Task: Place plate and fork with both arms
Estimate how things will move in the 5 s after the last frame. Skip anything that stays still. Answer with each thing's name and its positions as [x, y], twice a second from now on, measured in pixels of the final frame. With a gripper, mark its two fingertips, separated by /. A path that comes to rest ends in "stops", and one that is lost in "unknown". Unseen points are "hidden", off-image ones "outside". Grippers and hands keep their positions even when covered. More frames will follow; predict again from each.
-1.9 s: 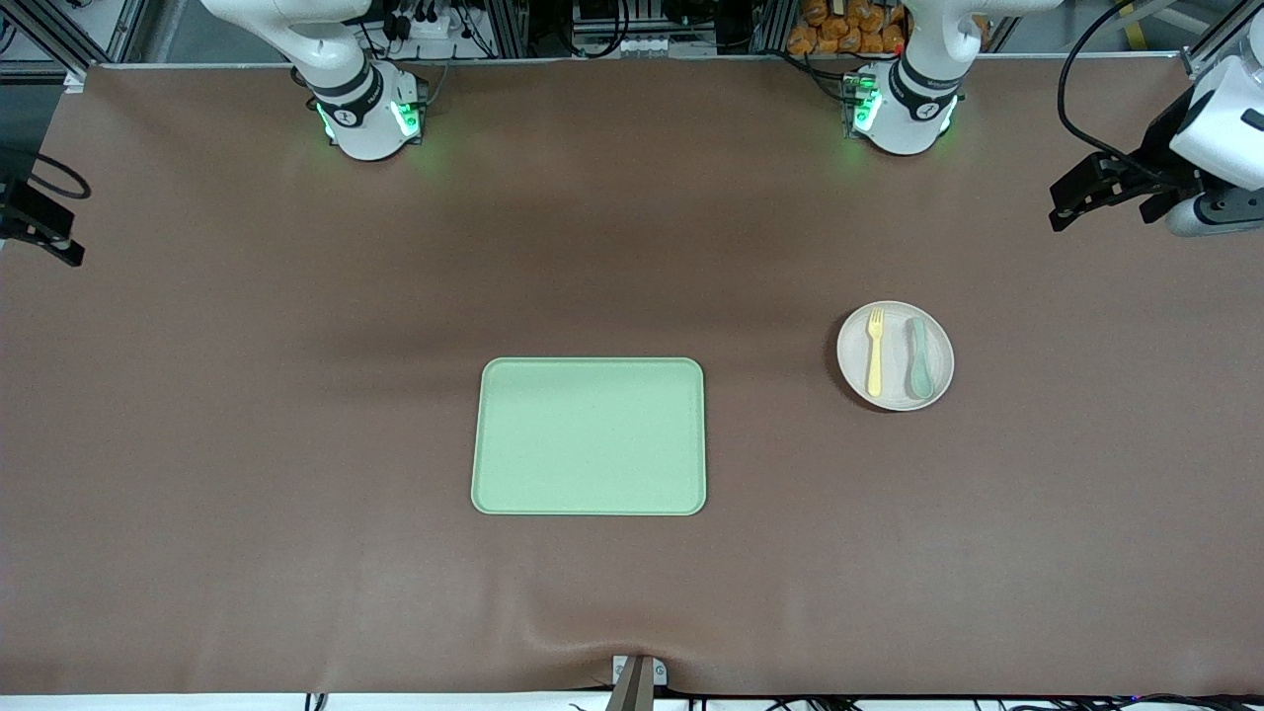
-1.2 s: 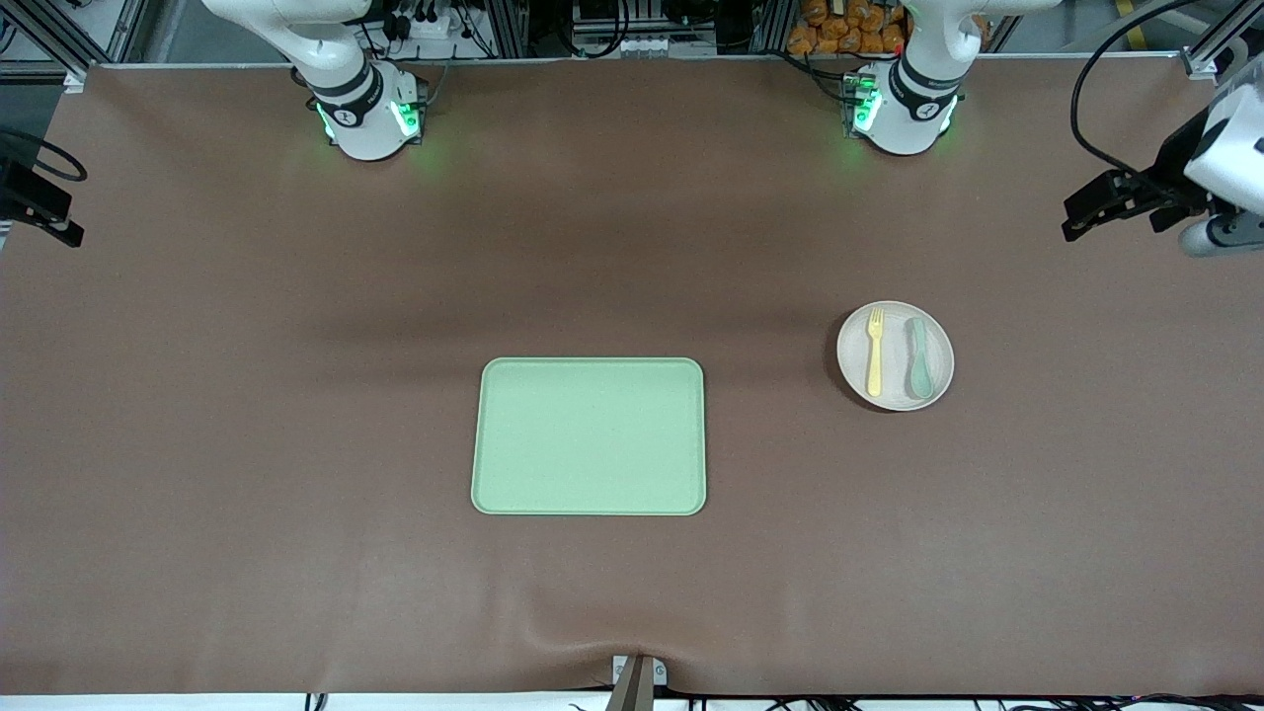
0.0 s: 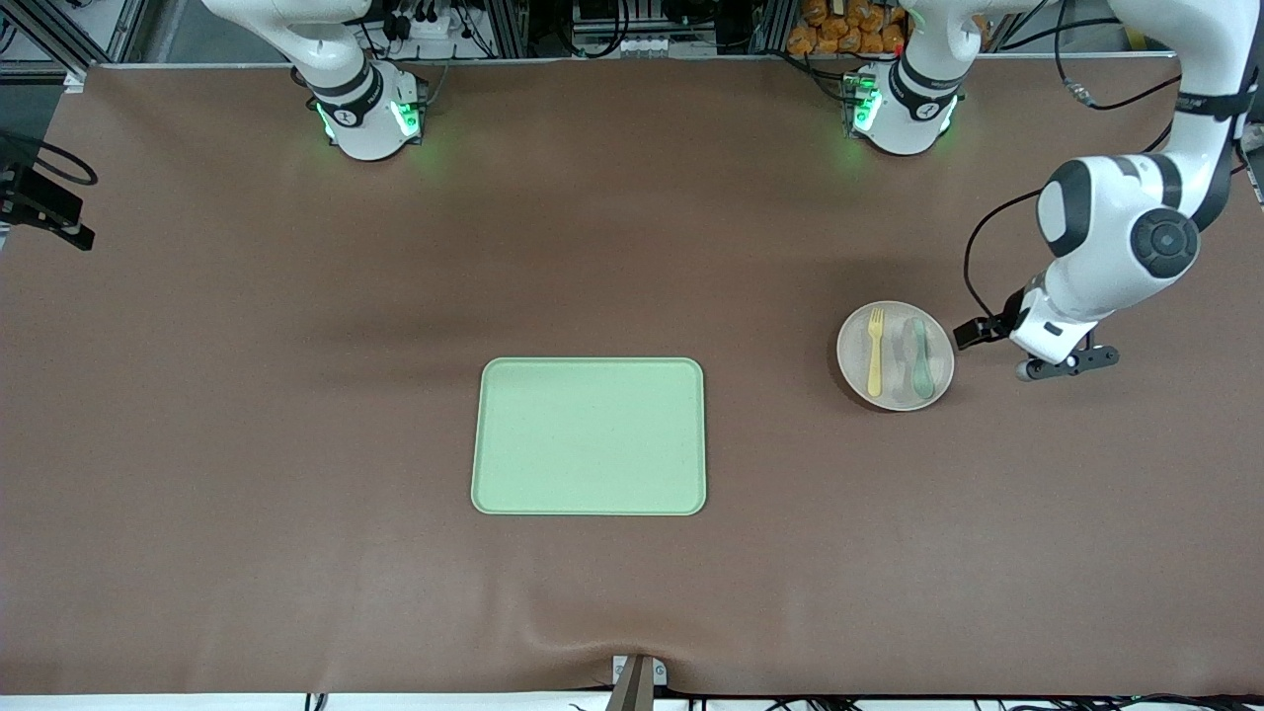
round beige plate: [895, 355] [895, 355] [895, 355] [895, 355] [895, 364] [865, 382] [829, 399] [770, 427] [707, 460] [654, 462] [629, 448]
yellow fork: [875, 352] [875, 352] [875, 352] [875, 352] [875, 362] [847, 380] [810, 395] [750, 422] [687, 456] [636, 458] [613, 442]
pale green spoon: [918, 357] [918, 357] [918, 357] [918, 357] [922, 364] [895, 382] [860, 399] [801, 427] [738, 459] [685, 460] [659, 444]
robot's left gripper: [961, 346]/[1013, 335] [954, 356]/[989, 347] [936, 354]/[964, 345] [937, 352]/[961, 345] [936, 352]/[941, 350] [913, 368]/[916, 367] [890, 386]/[893, 386] [826, 413]/[828, 413] [760, 445]/[762, 444] [706, 446]/[708, 446] [678, 430]/[681, 430]
robot's right gripper: outside/[89, 243] [11, 267]/[102, 261] [50, 299]/[136, 292] [84, 321]/[164, 312] [102, 333]/[179, 324] [121, 333]/[192, 324] stops

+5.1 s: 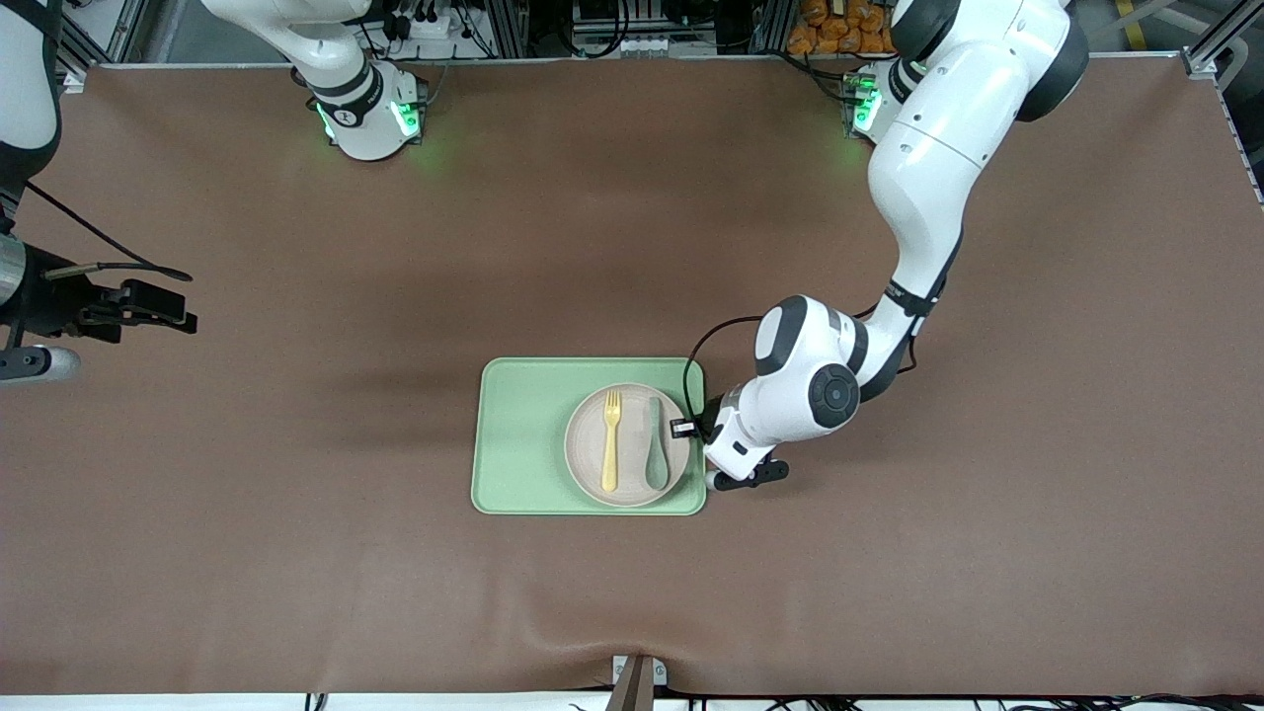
robot's left gripper: [677, 431]/[680, 430] [665, 441]/[677, 439] [673, 448]/[722, 437] [861, 407]/[924, 388] [1010, 341]/[1085, 322] [1068, 310]/[1149, 295] [1075, 306]/[1158, 294] [1076, 289]/[1163, 281] [1084, 275]/[1171, 267] [1084, 274]/[1172, 266] [1103, 269]/[1190, 259]
robot's right gripper: [124, 335]/[193, 325] [177, 344]/[243, 333] [279, 361]/[344, 355] [406, 428]/[467, 427] [509, 459]/[567, 460] [566, 468]/[611, 470] [571, 468]/[606, 468] [584, 458]/[614, 458] [588, 454]/[616, 454] stops

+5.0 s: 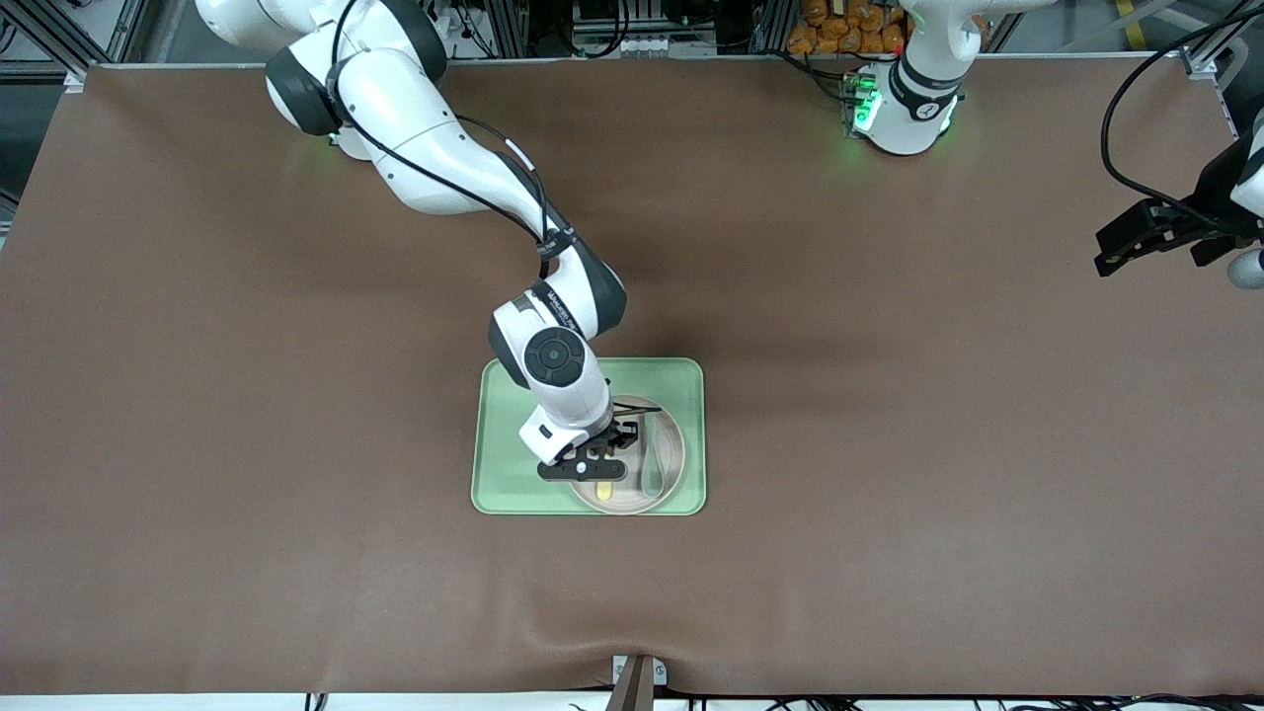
yellow fork: [604, 450] [600, 449] [567, 461] [533, 473] [529, 455] [518, 448] [524, 442] stops
robot's right gripper: [593, 450]/[610, 450] [598, 446]/[603, 446] [583, 463]/[587, 464] [533, 472]/[537, 472] [529, 449]/[533, 449] [521, 444]/[524, 444] [527, 438]/[537, 438] [502, 445]/[544, 443] [433, 463]/[482, 464] [325, 454]/[385, 454] [186, 392]/[258, 397]

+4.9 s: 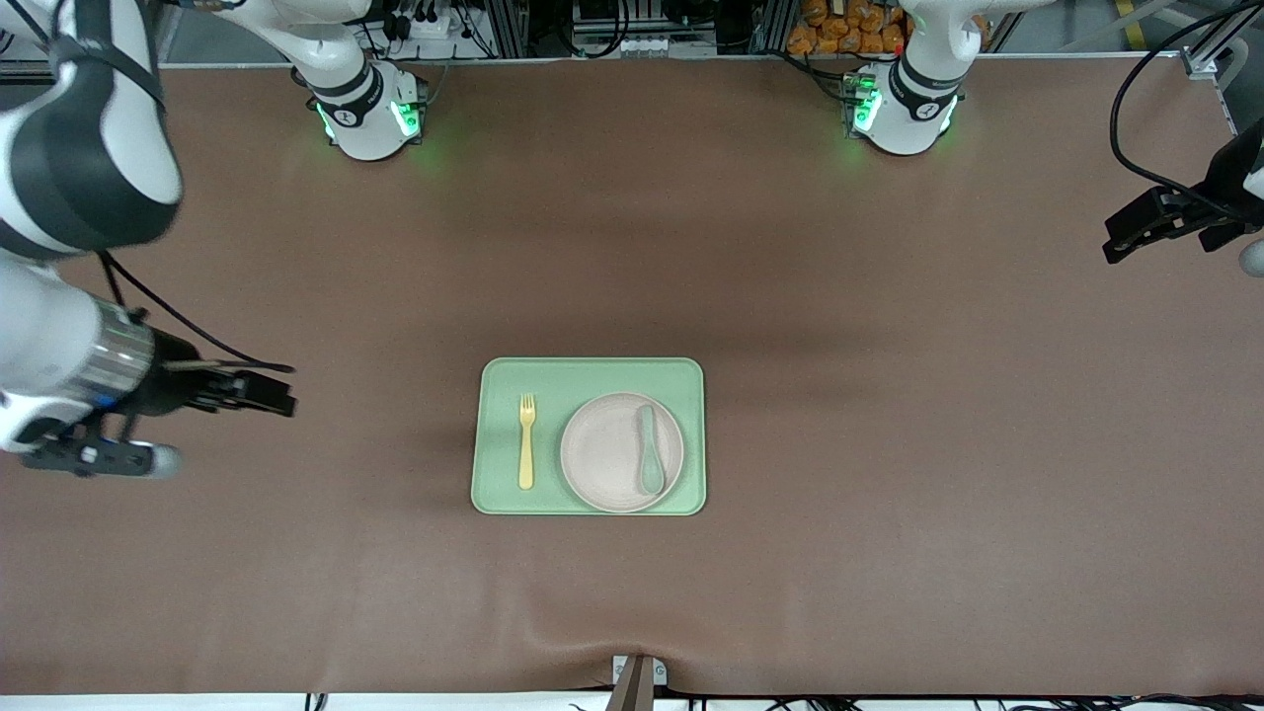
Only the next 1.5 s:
robot's left gripper: [1111, 256]/[1198, 245] [1110, 255]/[1198, 243] [1105, 253]/[1192, 242] [1087, 229]/[1176, 224]
robot's right gripper: [220, 404]/[290, 408] [103, 328]/[182, 334] [104, 307]/[183, 306] [69, 300]/[155, 300]

